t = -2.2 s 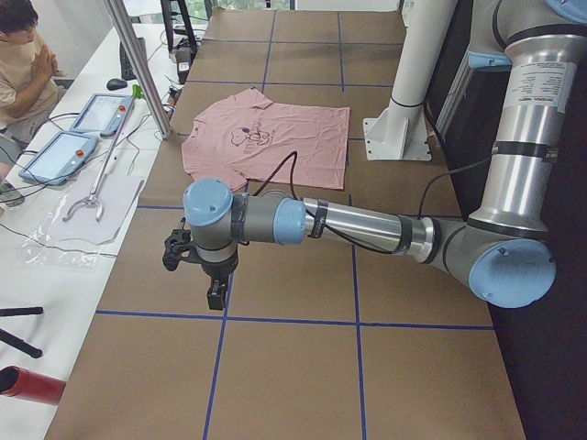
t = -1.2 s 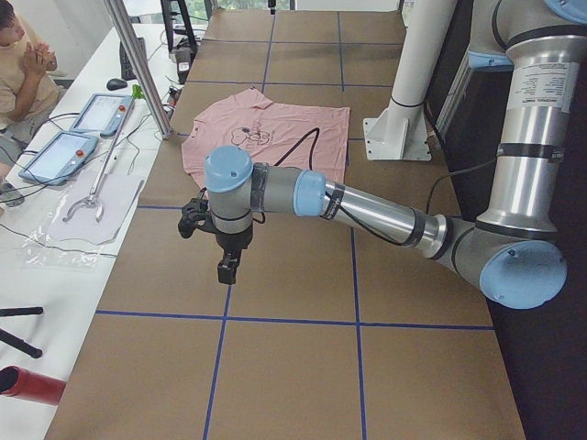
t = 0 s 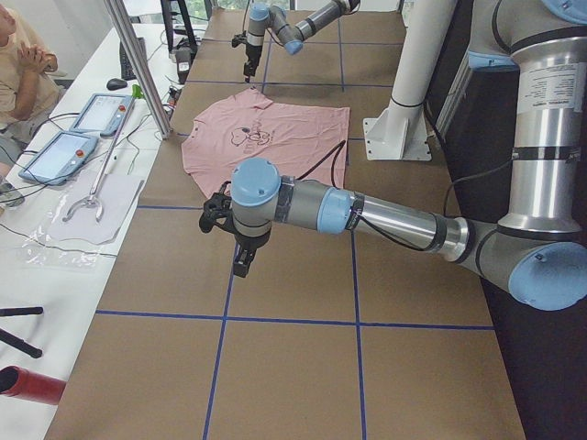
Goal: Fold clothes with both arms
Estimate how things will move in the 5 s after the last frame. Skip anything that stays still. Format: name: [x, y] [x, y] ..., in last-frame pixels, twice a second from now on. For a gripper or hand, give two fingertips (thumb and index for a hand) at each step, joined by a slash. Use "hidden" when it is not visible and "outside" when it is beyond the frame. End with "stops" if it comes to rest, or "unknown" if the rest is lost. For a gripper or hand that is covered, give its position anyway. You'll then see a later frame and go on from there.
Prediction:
human hand on the left: [23, 49]/[31, 48] [28, 52]/[37, 53] [32, 55]/[42, 58] [36, 58]/[47, 64] [37, 64]/[52, 69] [38, 70]/[57, 73] [39, 69]/[58, 72] [38, 67]/[53, 65] [37, 64]/[49, 59] [38, 59]/[48, 55] [39, 66]/[50, 66]
human hand on the right: [39, 52]/[33, 49] [41, 55]/[34, 52] [44, 58]/[36, 55] [45, 61]/[36, 59] [46, 64]/[35, 65] [48, 68]/[34, 70] [48, 67]/[35, 69] [48, 64]/[38, 65] [48, 61]/[41, 60] [47, 57]/[38, 56] [47, 63]/[38, 64]
robot's left gripper: [243, 271]/[256, 239] [251, 271]/[264, 239] [252, 267]/[265, 236] [255, 266]/[268, 235] [255, 266]/[268, 235] [255, 262]/[268, 232] [255, 253]/[269, 222] [255, 248]/[269, 218] [254, 238]/[268, 208] [233, 218]/[244, 191] [221, 207]/[227, 185]
robot's right gripper: [248, 82]/[253, 76] [247, 89]/[252, 84] [248, 90]/[253, 84] [249, 90]/[253, 85] [251, 91]/[253, 88] [250, 90]/[251, 90] [239, 100]/[239, 100] [233, 111]/[235, 109] [231, 110]/[238, 102] [235, 86]/[242, 81] [251, 60]/[256, 56]

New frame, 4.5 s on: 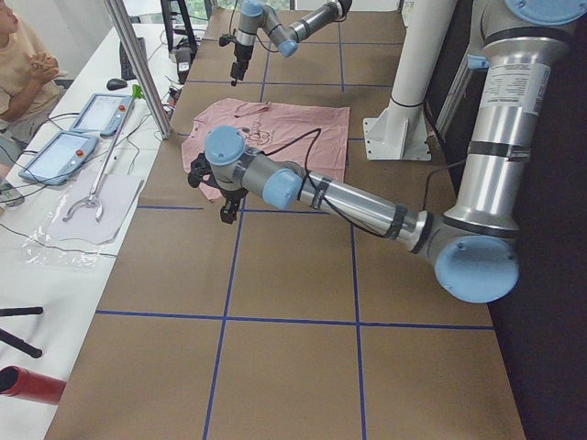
human hand on the left: [38, 59]/[48, 55] [39, 66]/[50, 66] [37, 67]/[49, 68] [31, 58]/[42, 57] [31, 56]/[43, 57] [30, 54]/[44, 58] [31, 55]/[45, 60] [32, 58]/[47, 62] [33, 60]/[48, 64] [31, 63]/[46, 66] [28, 65]/[43, 67]
robot's left gripper: [233, 218]/[245, 191] [222, 207]/[228, 185] [218, 214]/[224, 196] [218, 211]/[223, 198] [215, 205]/[220, 194] [209, 205]/[214, 194] [208, 204]/[212, 196] [209, 185]/[209, 185] [221, 158]/[221, 158] [225, 154]/[225, 153] [224, 149]/[225, 140]
robot's right gripper: [235, 87]/[241, 81] [251, 60]/[255, 56] [261, 52]/[265, 49] [263, 51]/[266, 48] [262, 51]/[266, 48] [262, 50]/[266, 47] [262, 50]/[266, 47] [263, 51]/[267, 47] [264, 53]/[268, 49] [265, 54]/[268, 50] [267, 60]/[271, 57]

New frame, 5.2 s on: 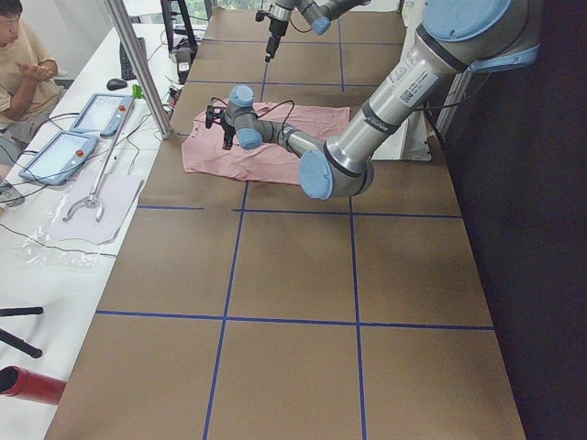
human hand on the left: [28, 66]/[42, 68] [28, 68]/[43, 69] [34, 56]/[48, 61] [33, 55]/[48, 60] [32, 57]/[46, 61] [30, 59]/[45, 62] [30, 59]/[43, 61] [30, 59]/[42, 59] stops
robot's left gripper: [229, 148]/[230, 134] [246, 147]/[248, 132] [248, 148]/[250, 132] [248, 148]/[249, 132] [247, 149]/[249, 132] [247, 149]/[249, 132] [247, 148]/[249, 131] [270, 154]/[270, 136] [312, 181]/[309, 165] [330, 188]/[325, 173] [339, 189]/[335, 179]
robot's right gripper: [270, 67]/[275, 64] [301, 93]/[308, 90] [332, 109]/[341, 103] [340, 112]/[348, 105] [344, 113]/[350, 107] [345, 113]/[351, 107] [347, 111]/[349, 110] stops

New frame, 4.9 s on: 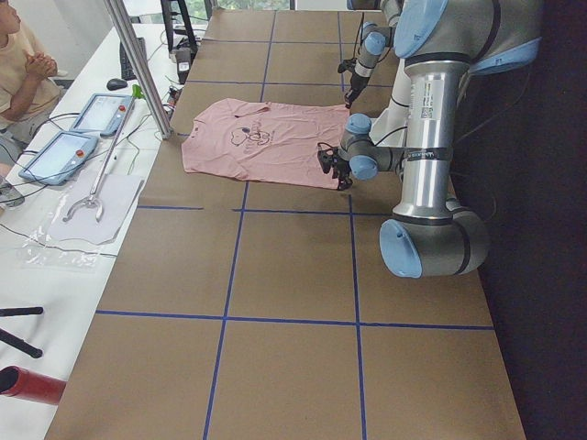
pink printed T-shirt: [266, 143] [266, 143] [266, 143] [266, 142] [267, 141] [273, 139] [275, 138] [264, 138] [253, 138] [245, 139] [244, 140]
human hand on the left: [33, 56]/[45, 55] [31, 62]/[45, 61] [29, 67]/[44, 68] [31, 67]/[45, 67] [35, 61]/[48, 61] stops
human hand on the right: [48, 60]/[40, 57] [46, 63]/[37, 62] [45, 66]/[34, 67] [46, 65]/[36, 67] [48, 63]/[40, 62] stops
robot's left gripper: [339, 190]/[334, 177] [340, 190]/[336, 181] [343, 191]/[339, 183] [342, 187]/[342, 187] [344, 171]/[344, 171] [361, 148]/[361, 148] [342, 138]/[342, 138] [280, 147]/[280, 147] [236, 158]/[236, 158] [216, 162]/[216, 162] [208, 167]/[208, 167]
robot's right gripper: [348, 108]/[348, 108] [348, 108]/[348, 108] [348, 108]/[348, 108] [348, 108]/[348, 108] [348, 105]/[348, 105] [353, 86]/[353, 86] [331, 79]/[331, 79] [281, 87]/[282, 86] [245, 90]/[245, 90] [230, 92]/[230, 92] [231, 95]/[231, 95]

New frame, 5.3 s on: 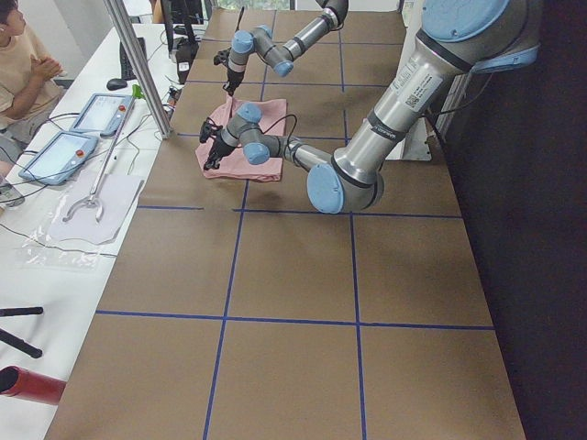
pink printed T-shirt: [243, 140] [243, 140] [243, 140] [243, 140] [243, 140] [243, 140] [245, 139] [249, 136] [271, 129] [302, 120] [310, 118]
human hand on the left: [36, 58]/[50, 59] [36, 58]/[51, 59] [36, 59]/[52, 59] [38, 60]/[54, 61] [43, 63]/[59, 64] [47, 66]/[64, 68] [48, 65]/[63, 66] [46, 61]/[58, 59] [46, 60]/[58, 58] [48, 61]/[60, 59] [51, 66]/[63, 65]
human hand on the right: [50, 62]/[43, 60] [51, 63]/[43, 61] [51, 64]/[44, 62] [52, 65]/[46, 64] [53, 68]/[52, 71] [54, 71]/[59, 78] [54, 71]/[60, 76] [53, 69]/[58, 68] [54, 68]/[58, 65] [56, 68]/[59, 65] [58, 70]/[62, 69]
robot's left gripper: [205, 170]/[206, 167] [206, 171]/[208, 165] [208, 173]/[210, 166] [209, 173]/[210, 166] [209, 173]/[210, 166] [209, 174]/[211, 167] [210, 177]/[211, 170] [210, 176]/[211, 169] [220, 170]/[221, 162] [245, 162]/[246, 153] [280, 154]/[279, 144]
robot's right gripper: [232, 97]/[232, 96] [234, 98]/[242, 92] [272, 98]/[280, 93] [283, 101]/[291, 96] [285, 104]/[291, 99] [285, 104]/[290, 100] [286, 102]/[286, 102] [288, 98]/[288, 98] [327, 89]/[328, 89] [369, 93]/[369, 93] [343, 85]/[349, 81]

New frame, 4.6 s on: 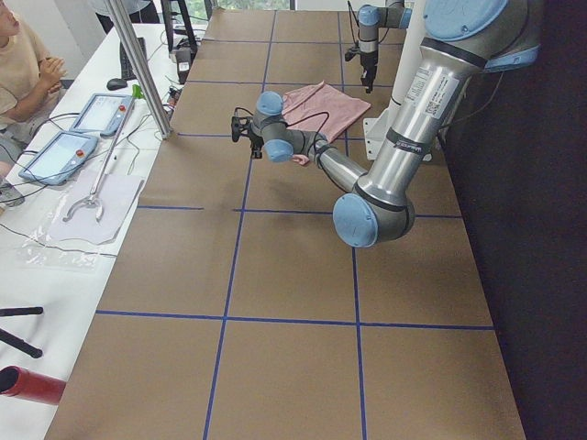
pink printed T-shirt: [310, 118] [310, 118] [310, 118] [310, 118] [310, 119] [310, 119] [306, 122] [294, 131] [280, 140] [267, 148] [267, 148]
human hand on the left: [49, 61]/[61, 60] [52, 68]/[64, 67] [55, 74]/[67, 75] [59, 81]/[71, 83] stops
human hand on the right: [56, 68]/[60, 65] [58, 70]/[62, 70] [61, 73]/[65, 75] [63, 75]/[68, 81] stops
robot's left gripper: [252, 158]/[252, 149] [288, 156]/[287, 146] [301, 164]/[300, 154] [302, 166]/[300, 156] [302, 164]/[301, 158] [304, 163]/[303, 161] [291, 162]/[291, 162] [250, 162]/[250, 162] [208, 165]/[208, 165] [211, 155]/[212, 151] [217, 153]/[218, 148]
robot's right gripper: [369, 93]/[370, 92] [332, 81]/[341, 77] [312, 76]/[322, 73] [309, 76]/[320, 72] [309, 76]/[320, 72] [309, 76]/[320, 72] [309, 76]/[320, 73] [309, 76]/[320, 72] [307, 77]/[318, 73] [304, 91]/[315, 87] [311, 112]/[321, 107]

